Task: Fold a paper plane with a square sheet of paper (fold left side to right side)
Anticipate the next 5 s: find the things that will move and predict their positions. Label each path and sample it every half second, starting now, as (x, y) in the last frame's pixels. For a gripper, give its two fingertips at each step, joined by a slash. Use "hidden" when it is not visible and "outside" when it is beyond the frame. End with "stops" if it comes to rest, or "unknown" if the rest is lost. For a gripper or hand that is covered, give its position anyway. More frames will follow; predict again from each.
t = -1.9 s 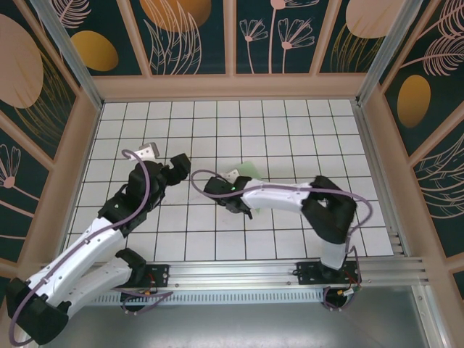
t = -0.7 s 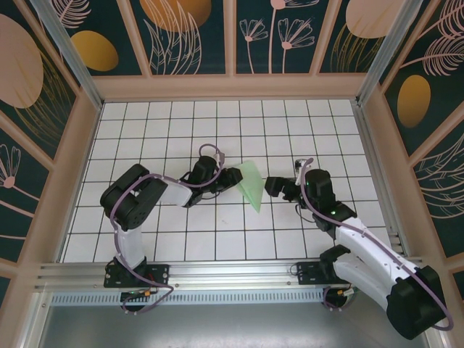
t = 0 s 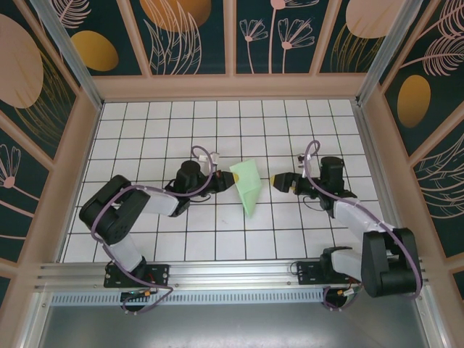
robot's left gripper: (237, 178)/(237, 177) (236, 179)/(236, 179) (237, 181)/(237, 181) (219, 175)/(231, 175) (221, 184)/(234, 187) (244, 195)/(258, 199) (244, 201)/(259, 204) stops
robot's right gripper: (271, 179)/(281, 180) (259, 179)/(264, 177) (256, 178)/(257, 177) (256, 179)/(256, 179) (259, 178)/(259, 178) stops

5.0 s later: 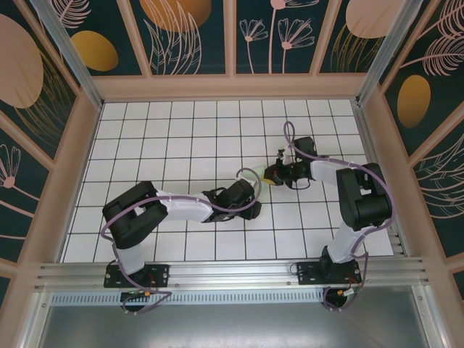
robot's left gripper: (246, 204)/(257, 207) (246, 205)/(255, 208) (249, 196)/(261, 201) (245, 200)/(260, 206) (246, 200)/(257, 205) (251, 201)/(254, 202) (255, 200)/(256, 200) (255, 201)/(255, 201) (256, 198)/(256, 198) (257, 198)/(257, 198) (253, 200)/(258, 199)
robot's right gripper: (262, 178)/(262, 178) (263, 178)/(263, 178) (263, 179)/(263, 180) (263, 180)/(263, 180) (263, 180)/(264, 180) (264, 180)/(264, 180) (276, 160)/(285, 166) (273, 186)/(283, 193) (260, 190)/(270, 196) (258, 187)/(266, 192) (258, 189)/(266, 193)

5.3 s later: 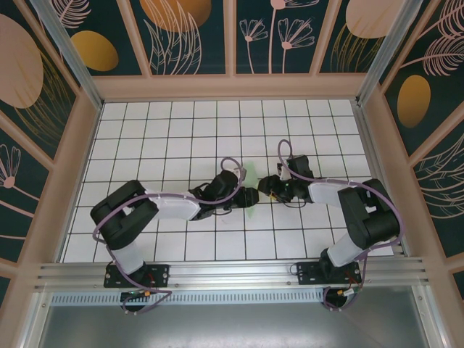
robot's left gripper: (251, 196)/(258, 196) (242, 188)/(247, 188) (246, 197)/(248, 196) stops
robot's right gripper: (258, 188)/(266, 193) (258, 188)/(266, 193) (258, 188)/(265, 192) (254, 185)/(261, 189) (252, 185)/(258, 189) (260, 183)/(267, 187) (265, 182)/(270, 184) (262, 187)/(265, 189) (254, 185)/(258, 187) (250, 188)/(254, 191) (249, 189)/(254, 191)

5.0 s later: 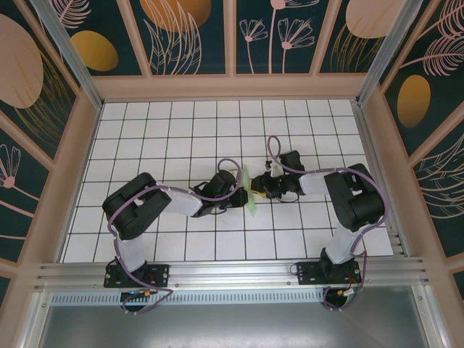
light green paper sheet: (248, 189) (244, 188) (240, 187) (238, 186) (240, 186) (245, 185) (245, 186) (245, 186) (245, 186) (244, 185) (238, 181)
robot's left gripper: (246, 197)/(247, 197) (245, 195)/(248, 195) (241, 191)/(245, 190) (228, 192)/(234, 190) (236, 191)/(241, 190) (241, 189)/(244, 188) (242, 189)/(244, 188) (243, 188)/(245, 188) (244, 188)/(245, 187) (242, 187)/(244, 187) (233, 180)/(238, 179)

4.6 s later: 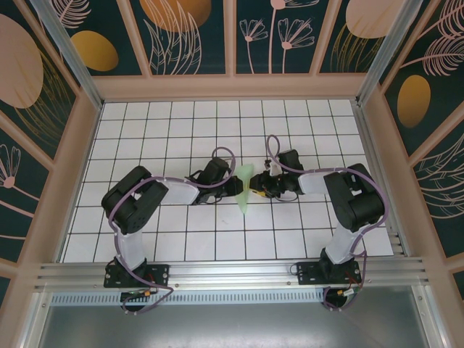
light green paper sheet: (244, 185) (236, 181) (236, 181) (241, 182) (244, 184) (247, 183) (250, 180) (253, 177) (255, 181) (256, 184) (257, 185)
robot's left gripper: (240, 187)/(242, 186) (228, 181)/(236, 180) (219, 183)/(228, 181) (228, 179)/(232, 177) (235, 179)/(235, 179) (236, 178)/(237, 178) (240, 172)/(241, 172) (243, 171)/(243, 171) (239, 173)/(242, 171) (236, 179)/(241, 178) (248, 192)/(251, 191)
robot's right gripper: (248, 187)/(253, 191) (248, 187)/(253, 191) (248, 187)/(253, 191) (248, 188)/(254, 191) (253, 185)/(259, 189) (261, 181)/(268, 186) (263, 181)/(268, 185) (261, 179)/(264, 182) (263, 182)/(263, 182) (264, 184)/(265, 185) (265, 188)/(265, 188)

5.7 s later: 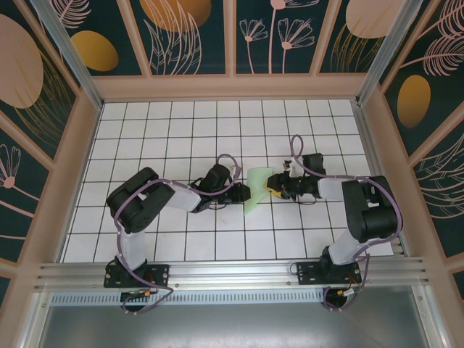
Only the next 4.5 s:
robot's right gripper: (264, 186)/(268, 189) (280, 189)/(282, 191) (269, 194)/(271, 196) (261, 188)/(264, 191) (256, 185)/(260, 188) (254, 184)/(259, 188) (254, 184)/(259, 188) (254, 184)/(259, 188) (251, 183)/(257, 187) (250, 179)/(257, 183)

